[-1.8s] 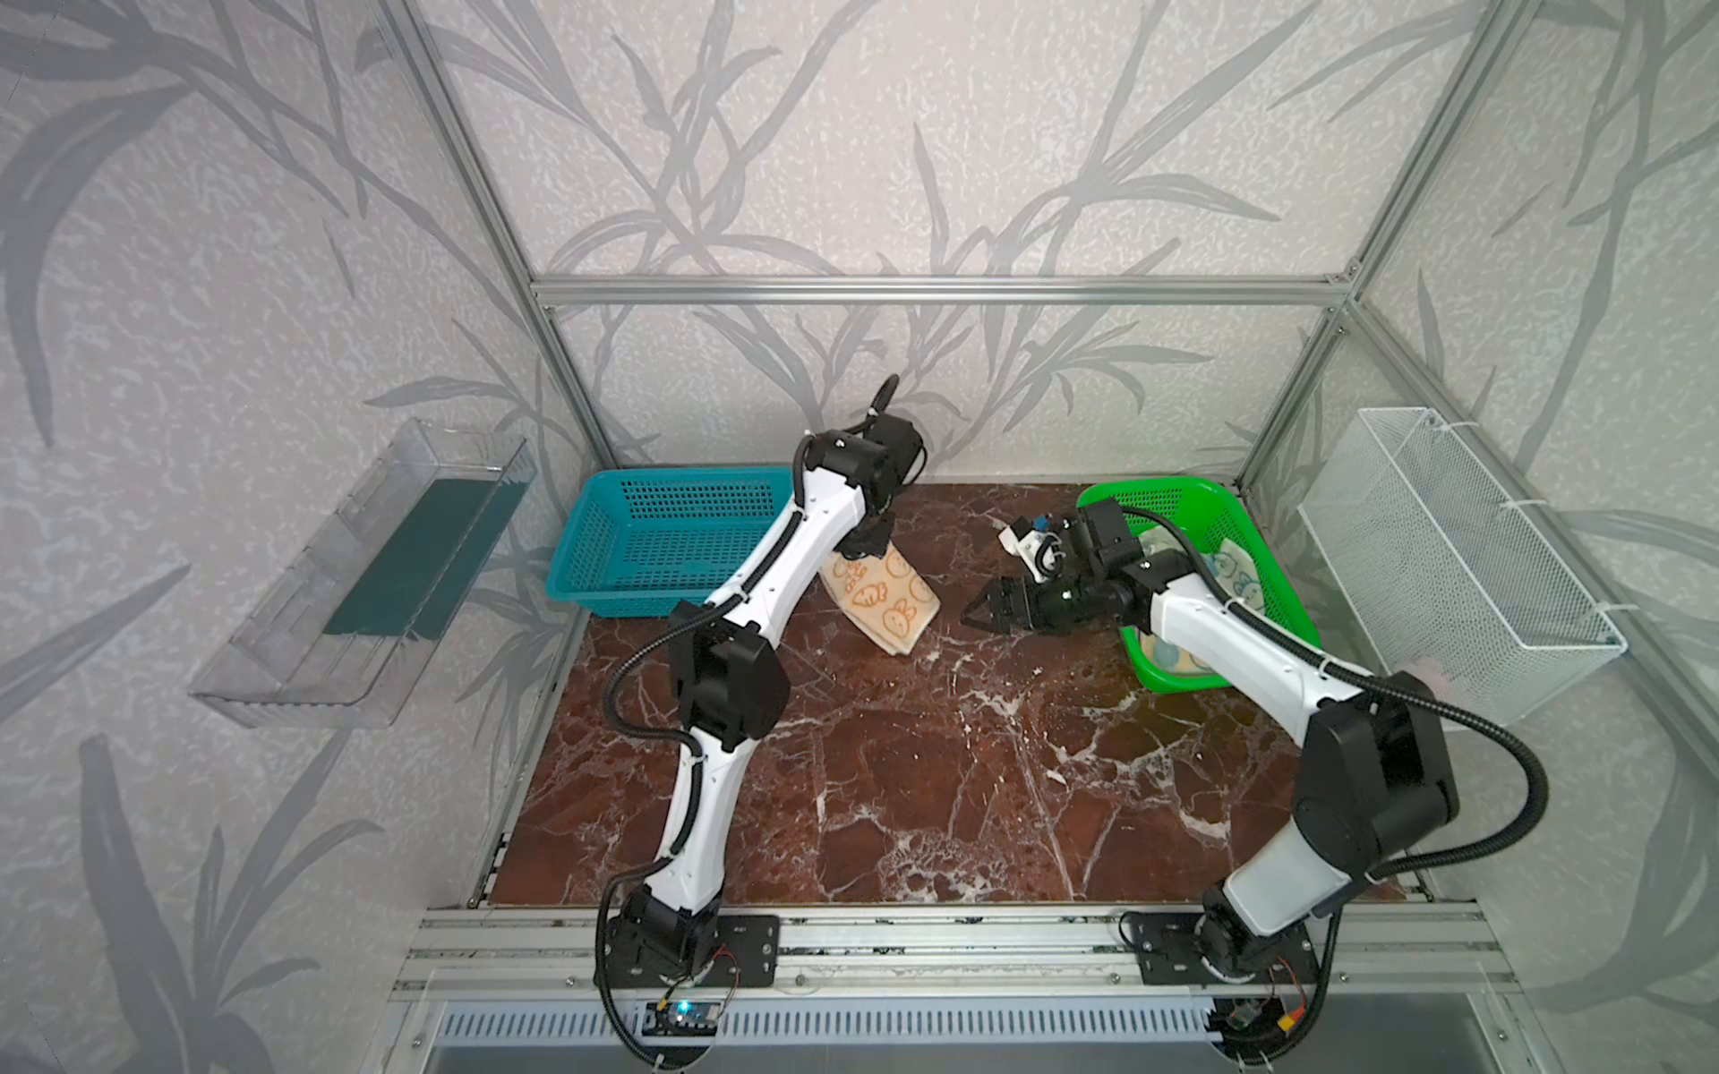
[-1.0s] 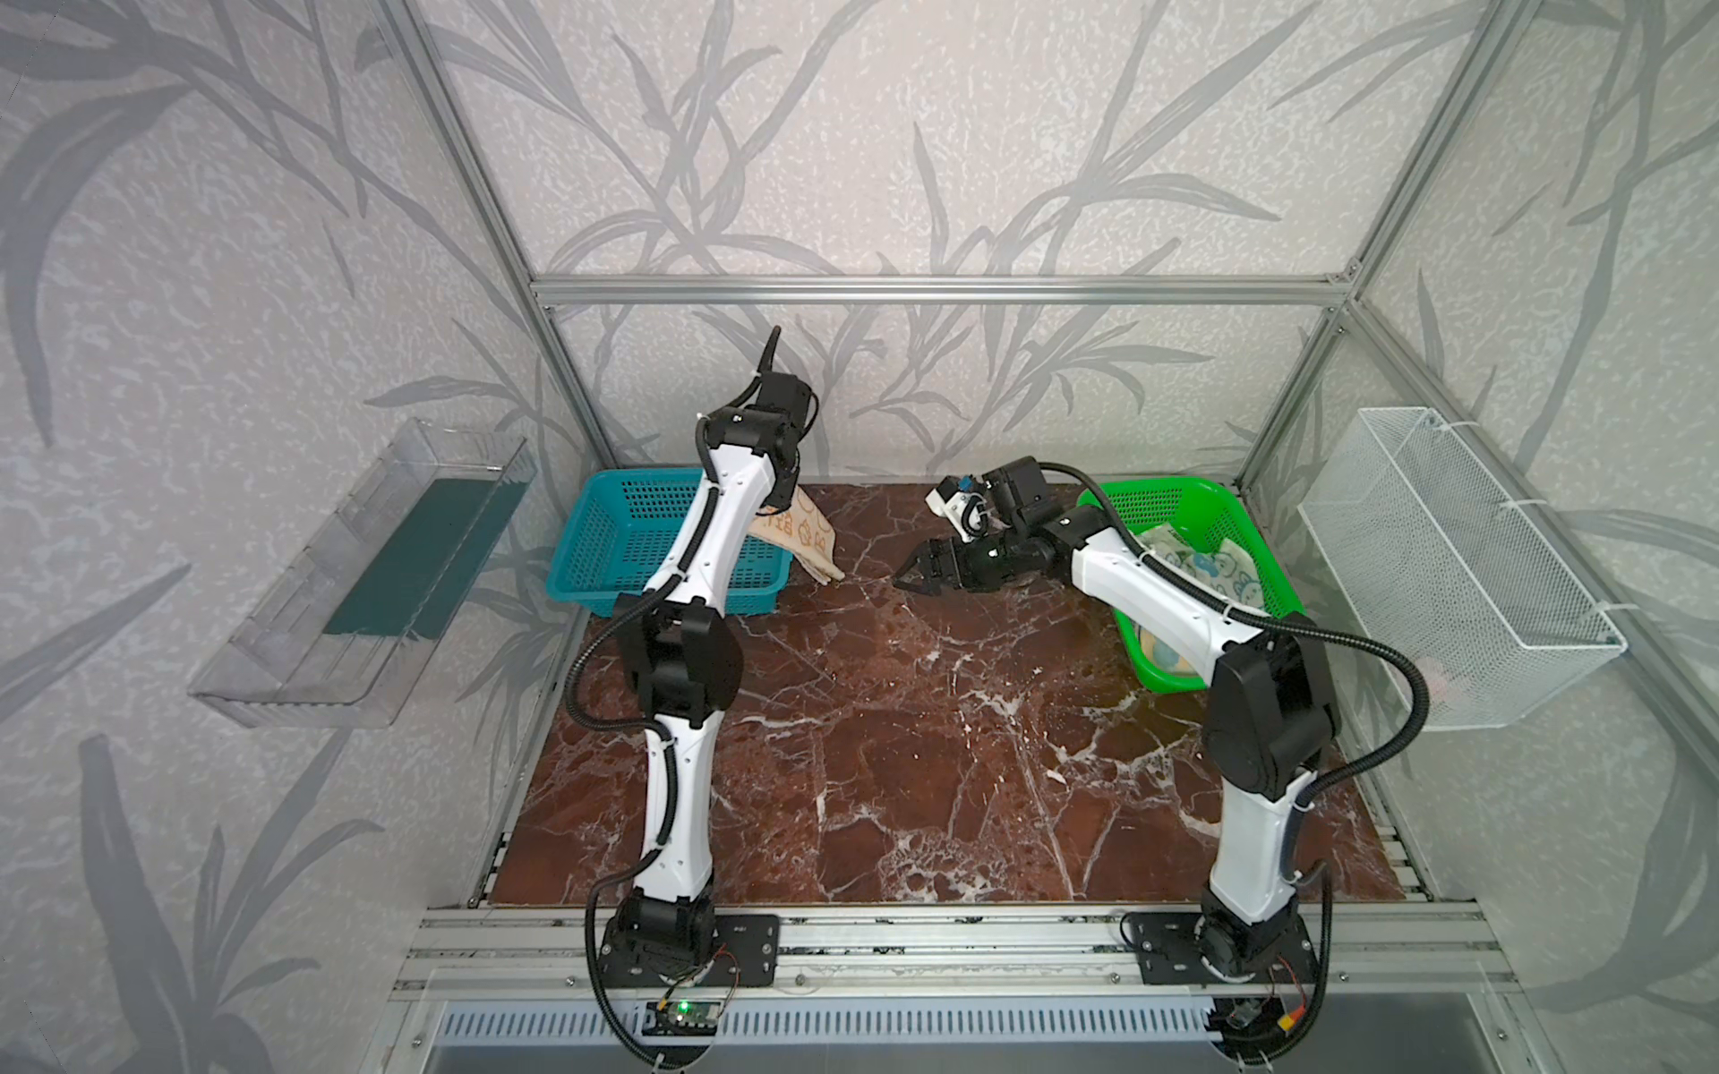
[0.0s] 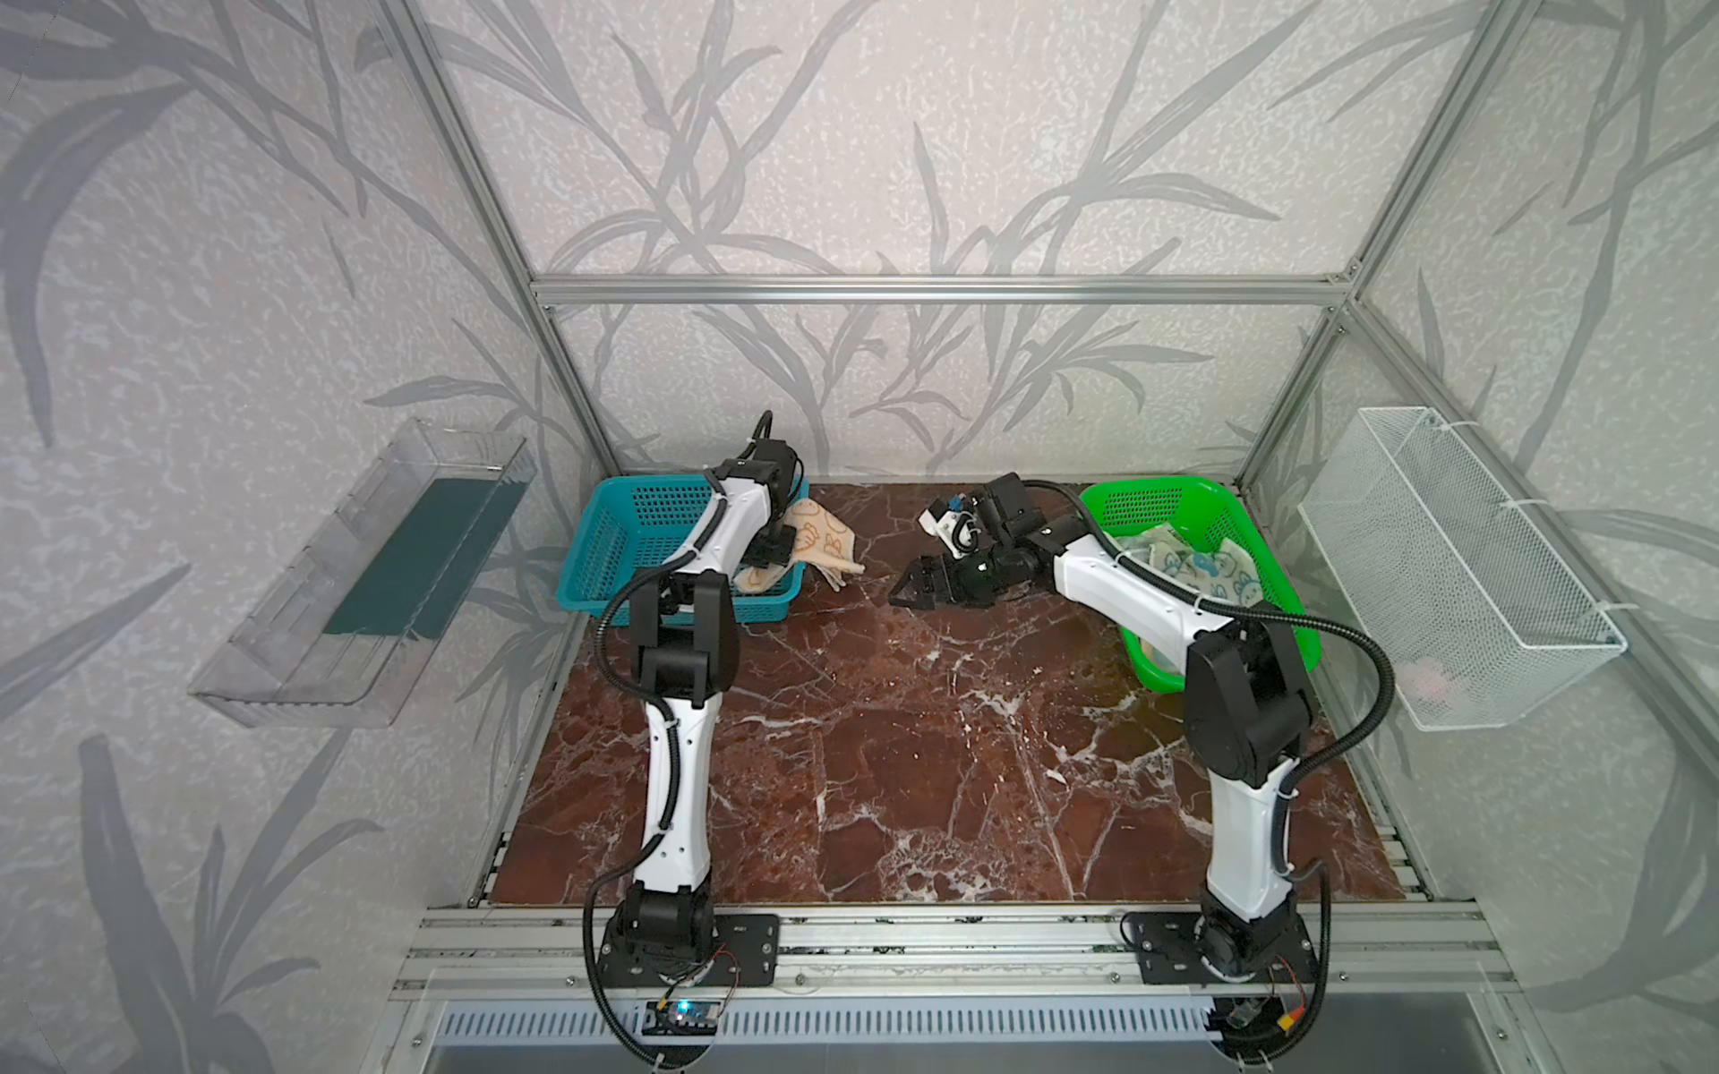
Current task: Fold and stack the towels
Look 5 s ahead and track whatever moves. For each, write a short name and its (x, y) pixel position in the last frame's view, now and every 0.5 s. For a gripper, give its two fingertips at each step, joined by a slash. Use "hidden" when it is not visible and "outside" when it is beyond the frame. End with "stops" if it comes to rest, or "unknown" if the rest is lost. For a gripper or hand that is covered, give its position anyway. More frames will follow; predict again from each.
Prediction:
peach patterned towel: (803, 548) (841, 542) (792, 545) (814, 547) (868, 544) (875, 524) (868, 529) (854, 538) (828, 560) (798, 575) (790, 577)
teal plastic basket: (685, 545) (731, 545) (690, 548) (703, 550) (761, 548) (784, 548) stops
robot's left gripper: (757, 563)/(759, 564) (791, 546)/(793, 546) (737, 552)/(739, 552) (774, 557)/(776, 557) (860, 549)/(861, 550) (846, 516)/(847, 516) (839, 520)/(841, 520) (807, 546)/(809, 546) (771, 570)/(773, 570) (739, 575)/(741, 575) (708, 554)/(767, 562)
robot's right gripper: (892, 598)/(936, 599) (925, 589)/(970, 596) (913, 593)/(960, 595) (912, 599)/(964, 599) (932, 604)/(985, 609) (898, 578)/(945, 583) (889, 565)/(923, 569) (885, 572)/(910, 574) (891, 574)/(915, 576) (892, 575)/(918, 578) (880, 560)/(919, 564)

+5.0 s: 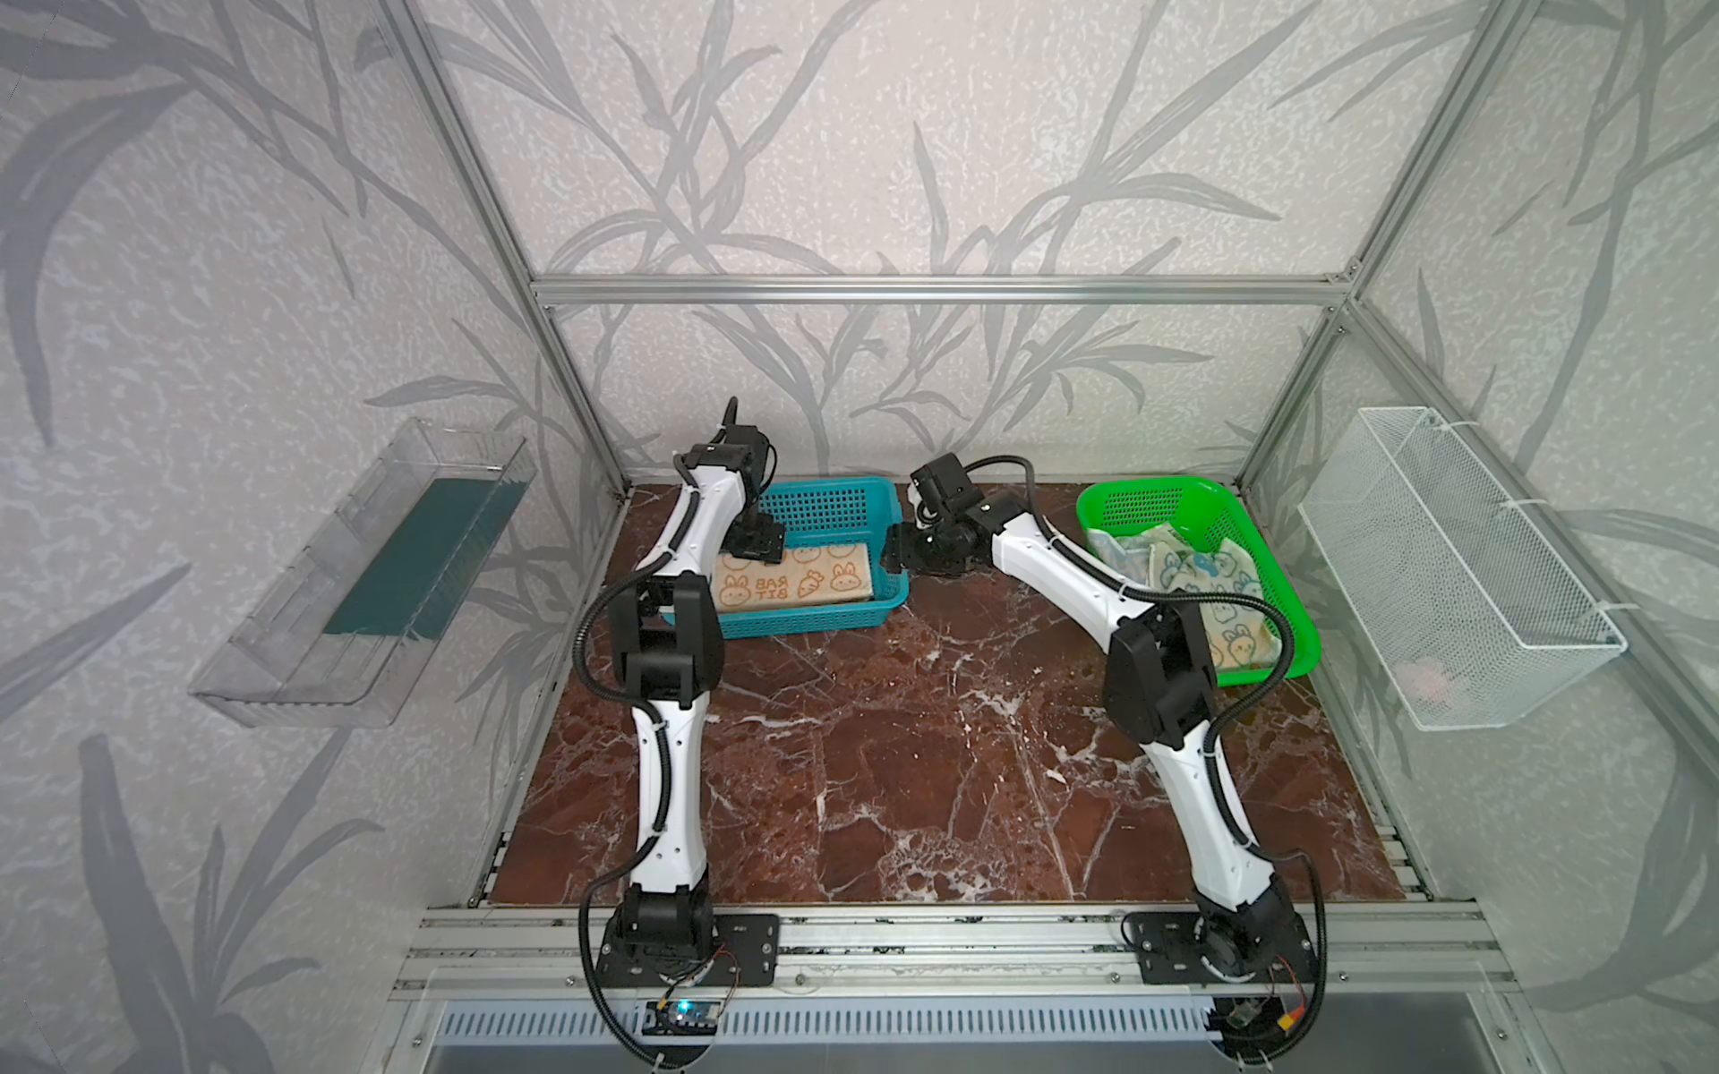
peach patterned towel: (790, 577) (790, 577) (787, 575) (777, 578) (768, 580) (755, 575) (721, 563) (700, 556) stops
teal plastic basket: (787, 553) (787, 553) (787, 553) (773, 555) (763, 556) (749, 552) (714, 543) (691, 538) stops
robot's left gripper: (708, 554)/(767, 562) (779, 495)/(846, 499) (909, 529)/(953, 535) (895, 544)/(925, 550) (872, 537)/(900, 543) (864, 547)/(884, 552) (837, 550)/(848, 552) (798, 543)/(810, 545) (775, 544)/(833, 553) (858, 490)/(918, 518) (962, 498)/(1009, 544)
robot's right gripper: (880, 560)/(919, 564) (924, 540)/(981, 551) (1062, 548)/(1118, 572) (1051, 560)/(1105, 583) (1043, 561)/(1096, 584) (1040, 565)/(1092, 587) (1035, 565)/(1088, 587) (1016, 574)/(1068, 594) (1014, 574)/(1068, 593) (1083, 554)/(1145, 574) (1097, 553)/(1154, 570)

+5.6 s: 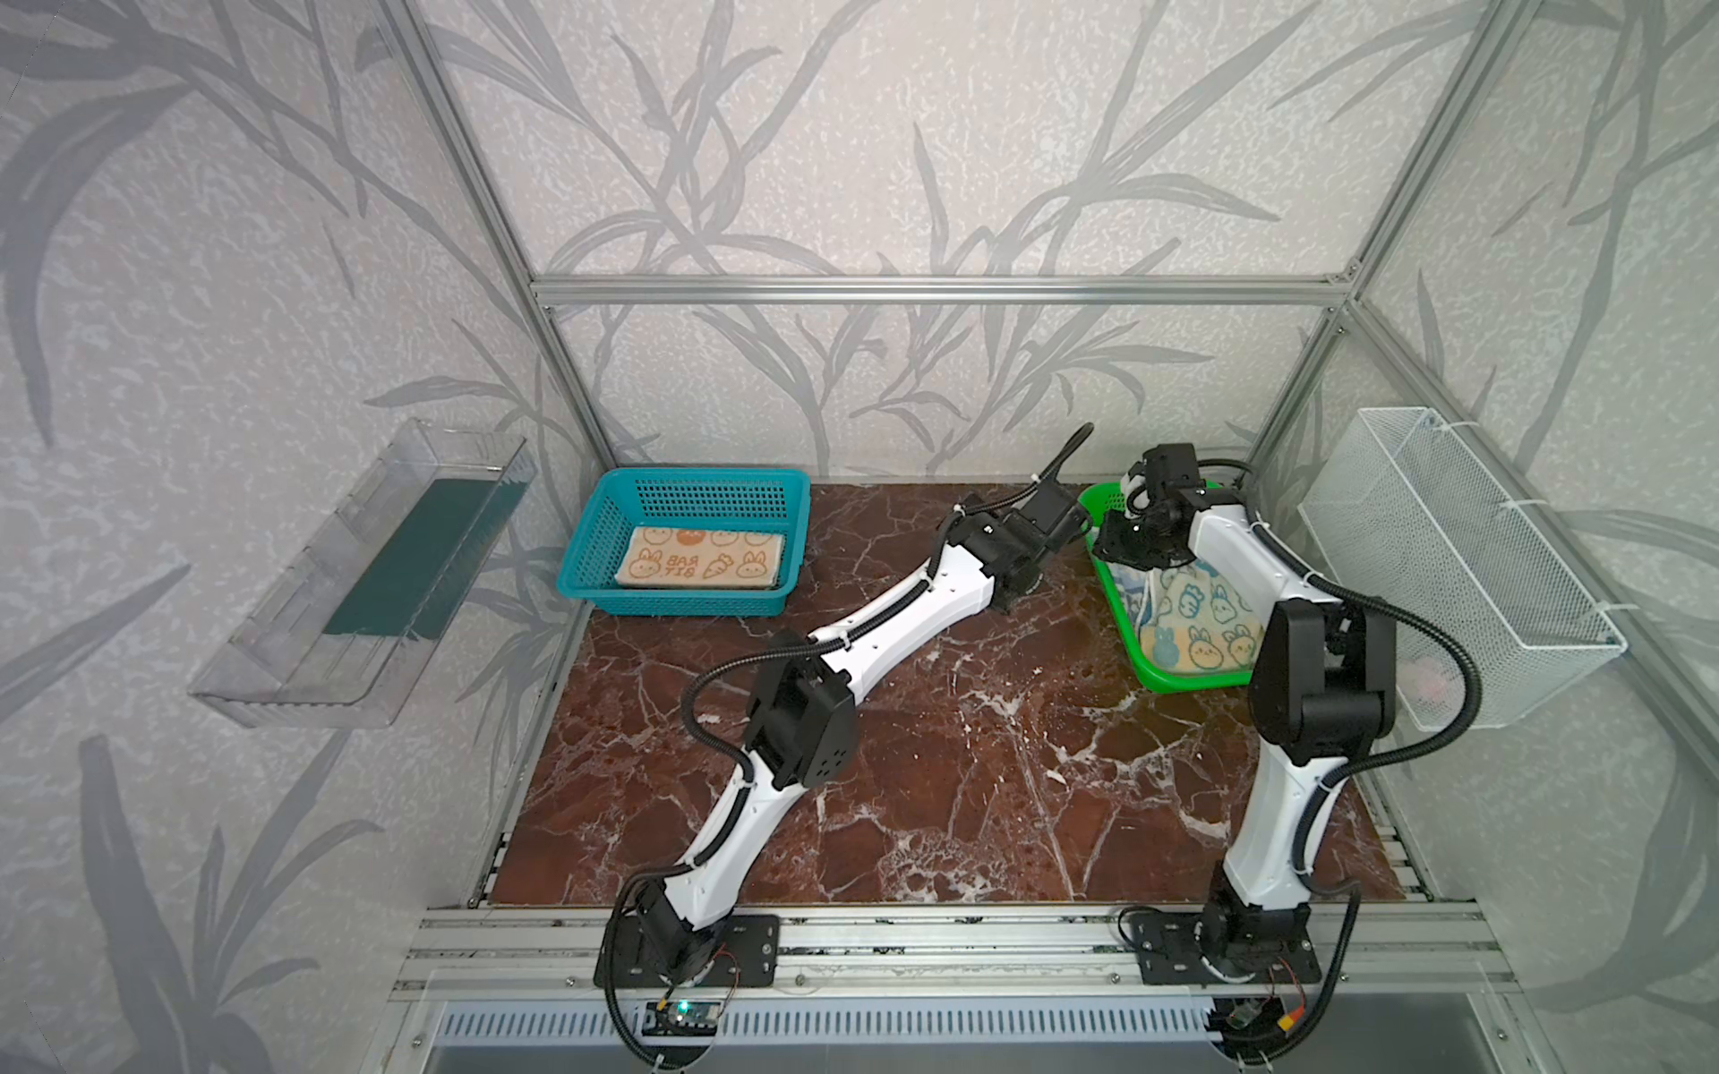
striped RABBIT lettered towel: (1160, 588) (1154, 586) (1118, 572) (1042, 610) (958, 662) (905, 693) (921, 680) (946, 659) stops
robot's left gripper: (957, 513)/(1003, 557) (955, 512)/(1004, 554) (893, 524)/(959, 556) (765, 584)/(844, 591) (787, 638)/(860, 642) (784, 678)/(856, 674) (776, 676)/(847, 668) (783, 682)/(853, 673) (752, 692)/(815, 663) (733, 701)/(791, 663) (742, 707)/(799, 669)
robot's right gripper: (1094, 548)/(1114, 554) (1107, 546)/(1110, 547) (1102, 492)/(1105, 493) (989, 522)/(993, 522) (980, 602)/(1020, 606) (934, 714)/(971, 708) (960, 713)/(983, 710) (989, 615)/(1026, 608) (922, 745)/(959, 713) (891, 764)/(919, 731) (929, 730)/(933, 725)

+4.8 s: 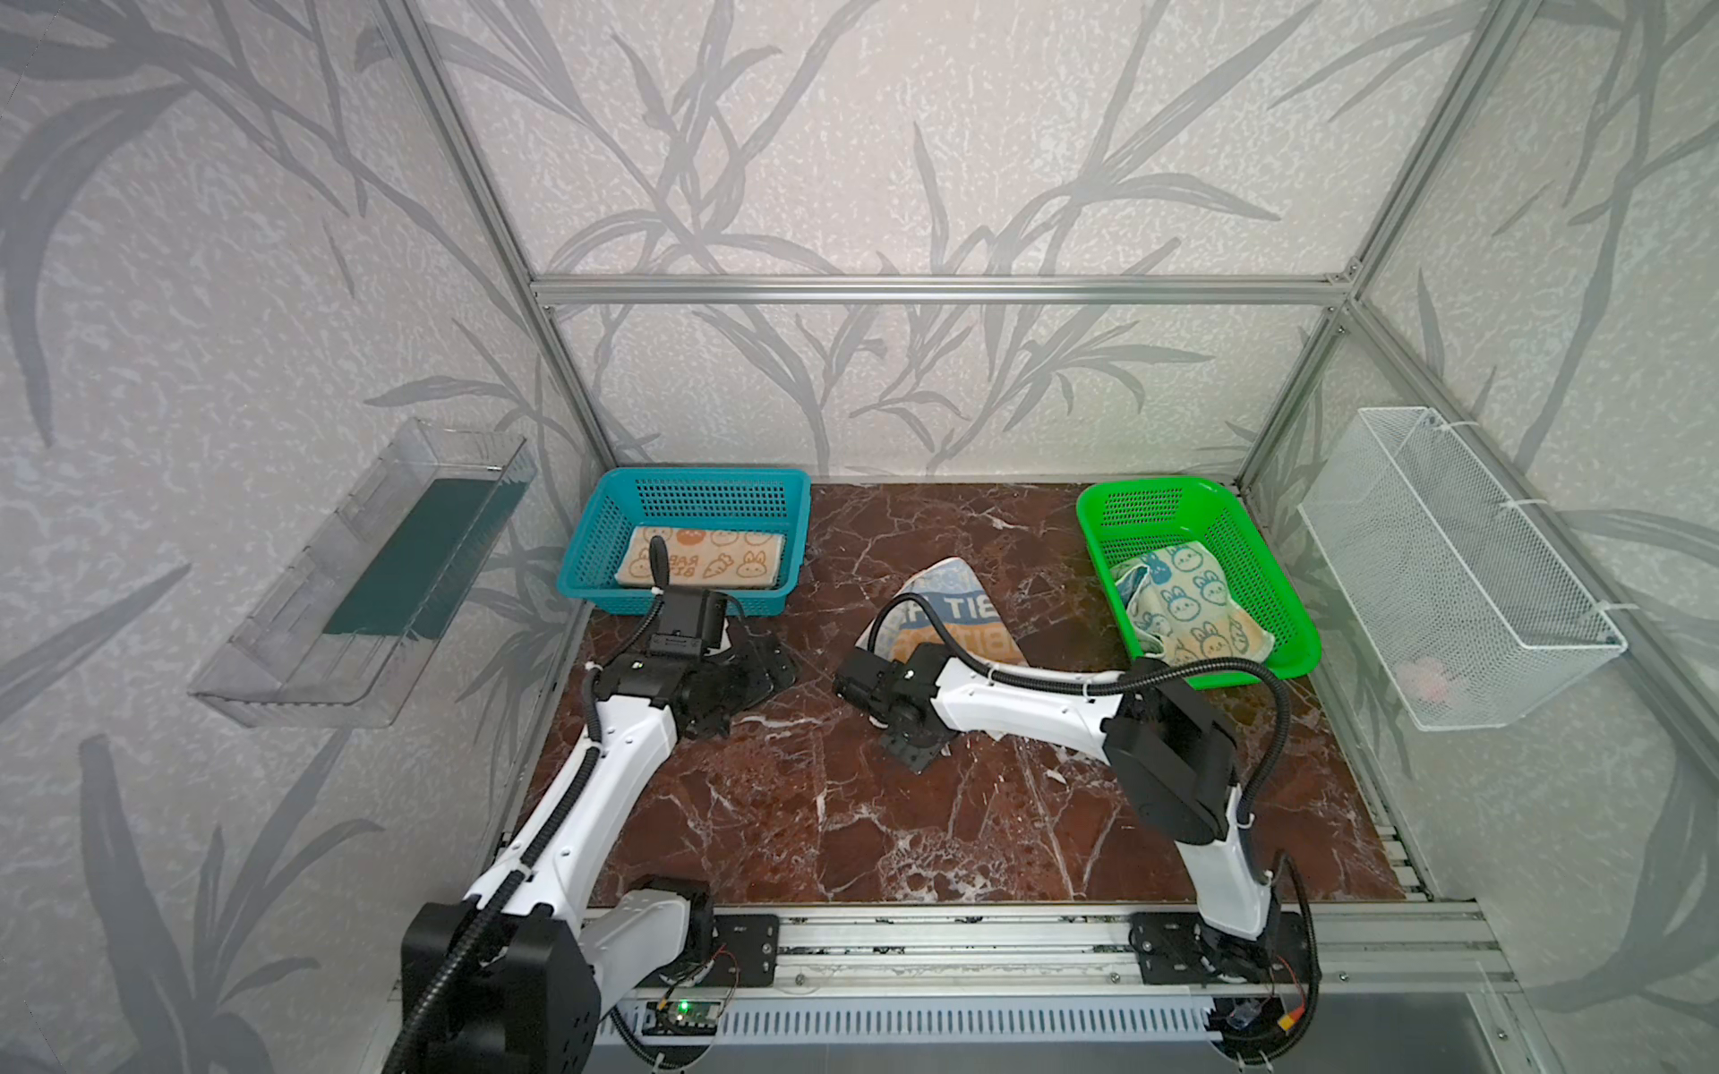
striped RABBIT lettered towel: (948, 652) (957, 646) (962, 646) (964, 647) (964, 647) (964, 647) (967, 647) (971, 636) (962, 587) (947, 548) (949, 576)
robot's left gripper: (738, 707)/(795, 669) (752, 707)/(809, 671) (818, 706)/(880, 687) (836, 711)/(901, 699) (855, 714)/(909, 710) (873, 715)/(907, 719) (884, 715)/(905, 719) (898, 712)/(900, 713) (865, 530)/(867, 530) (842, 424)/(843, 424) (815, 463)/(816, 463)
robot's right gripper: (921, 741)/(932, 726) (982, 671)/(986, 670) (1025, 682)/(1050, 682) (1035, 688)/(1066, 685) (1040, 701)/(1044, 700) (1039, 705)/(1042, 705) (1037, 709)/(1040, 709) (1034, 704)/(1037, 704) (1017, 582)/(1021, 582) (1034, 453)/(1037, 453) (1081, 490)/(1082, 489)

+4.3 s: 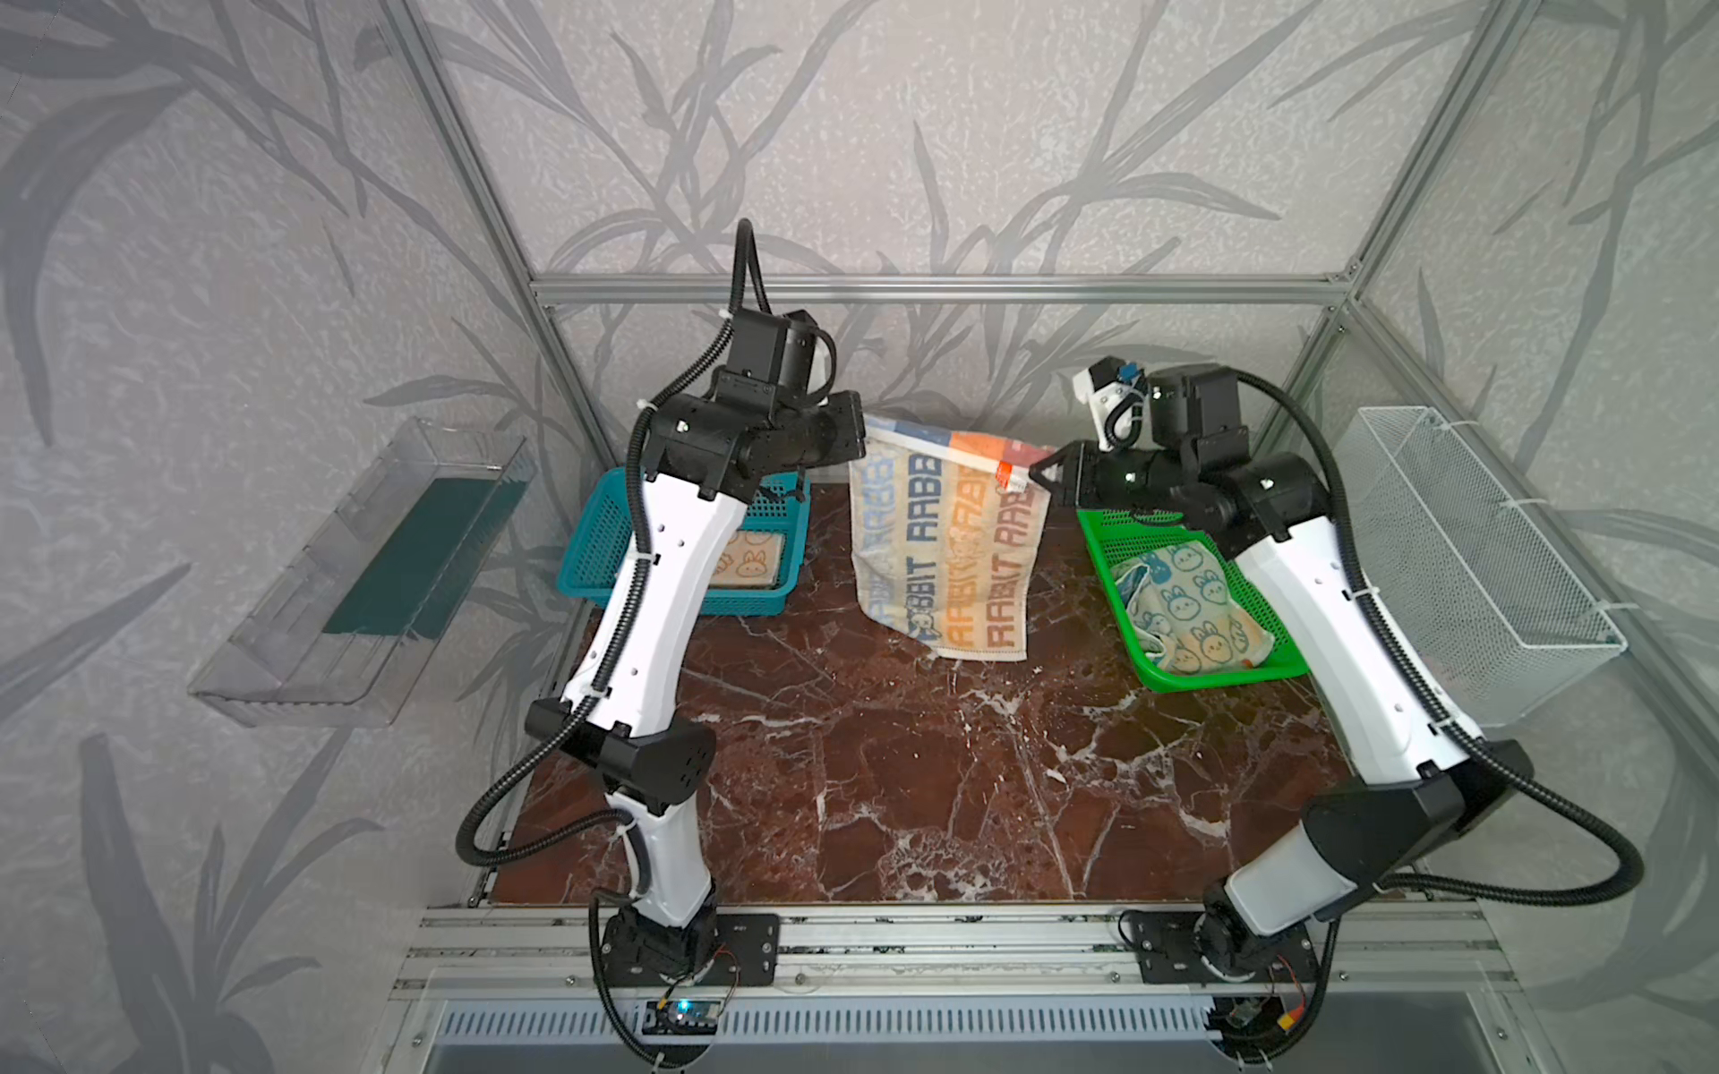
striped RABBIT lettered towel: (945, 537) (948, 565) (951, 593) (945, 663) (943, 666) (943, 685) (939, 664) (934, 643) (932, 636) (932, 647) (932, 650)
robot's left gripper: (850, 431)/(851, 430) (825, 453)/(826, 452) (823, 449)/(824, 449) (864, 513)/(865, 513) (865, 570)/(866, 570) (853, 653)/(853, 653) (861, 697)/(862, 697) (856, 613)/(857, 613) (848, 618)/(849, 618) (842, 696)/(843, 696) (839, 695)/(849, 692)
robot's right gripper: (1032, 473)/(1035, 473) (1050, 479)/(1053, 479) (1074, 475)/(1076, 475) (1015, 535)/(1017, 536) (1009, 591)/(1010, 592) (1010, 678)/(1012, 679) (1010, 724)/(1012, 725) (995, 643)/(997, 644) (1001, 644)/(1003, 644) (996, 721)/(999, 721) (993, 720)/(1008, 725)

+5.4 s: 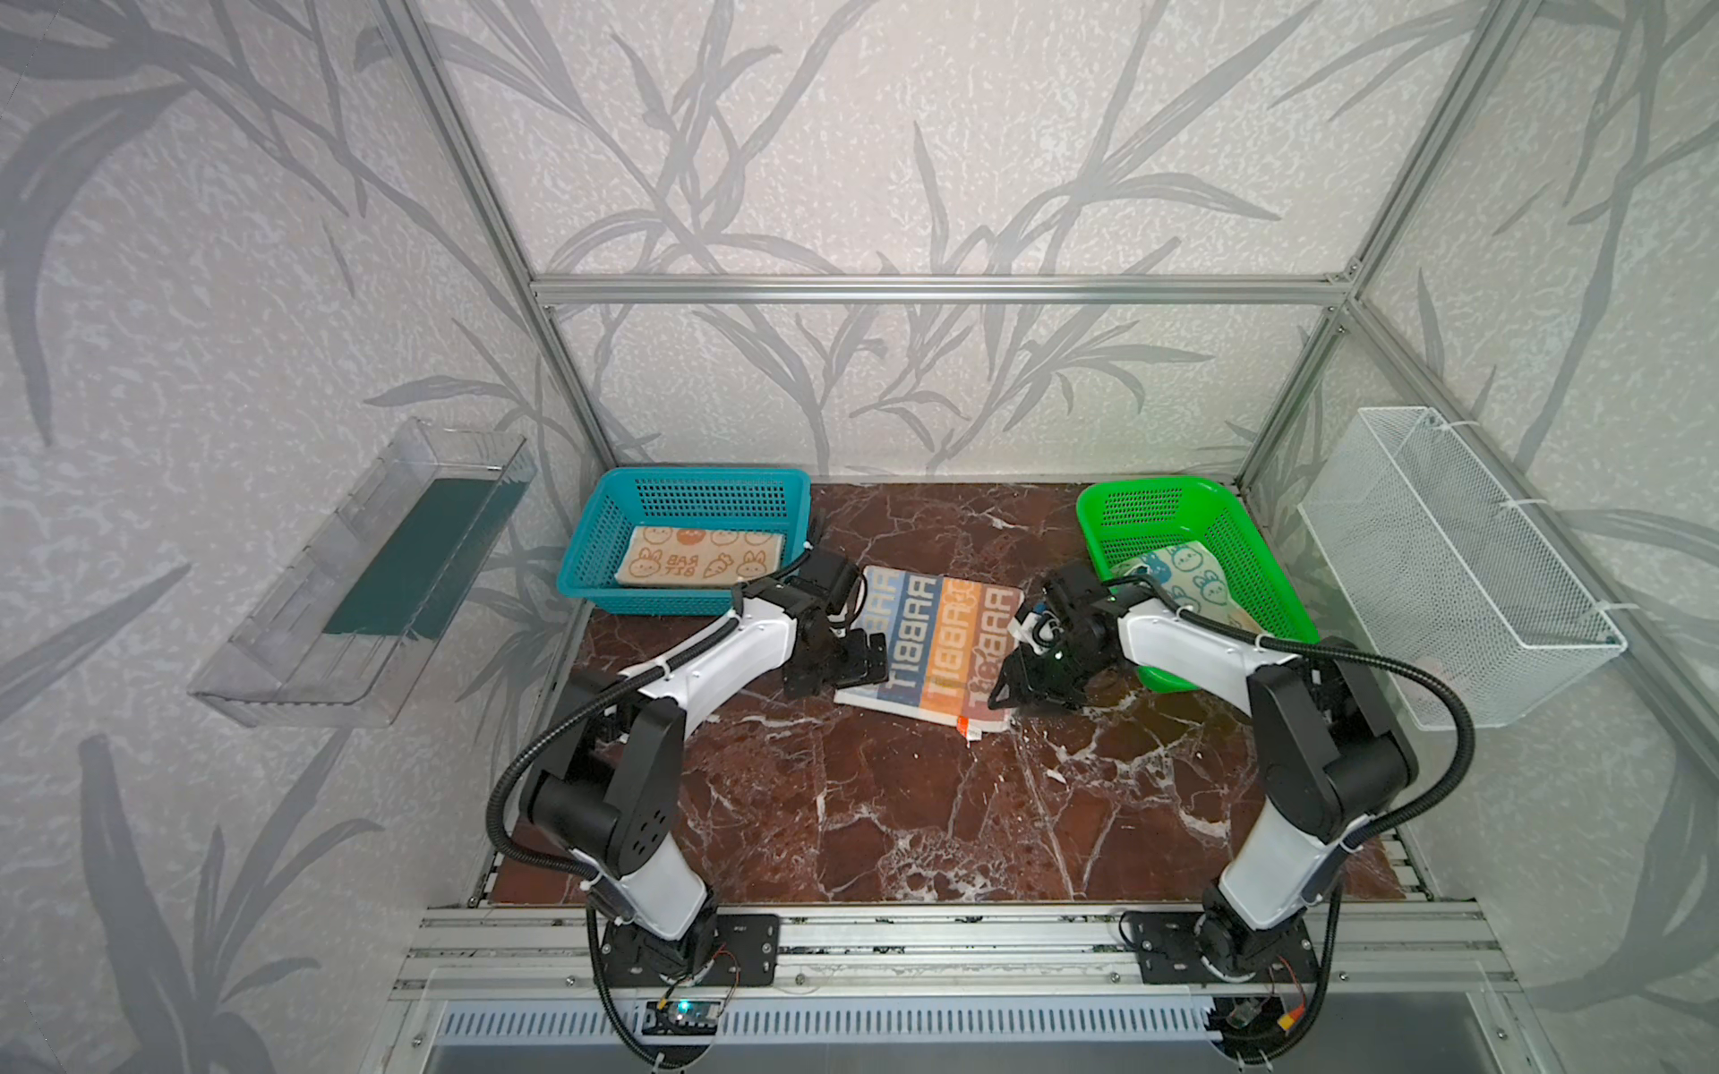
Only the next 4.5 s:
robot's left gripper: (822, 689)/(885, 678) (858, 651)/(912, 625) (865, 698)/(918, 671) (864, 609)/(916, 577) (879, 605)/(924, 571) (872, 595)/(914, 561) (874, 591)/(919, 563) (858, 555)/(916, 547) (852, 558)/(911, 570) (847, 554)/(906, 566)
robot's right gripper: (990, 706)/(1019, 713) (950, 676)/(999, 692) (959, 697)/(1006, 714) (969, 592)/(1013, 608) (944, 554)/(981, 581) (947, 561)/(980, 590) (971, 560)/(1008, 580) (992, 573)/(1038, 575) (999, 593)/(1029, 589) (1007, 594)/(1016, 593)

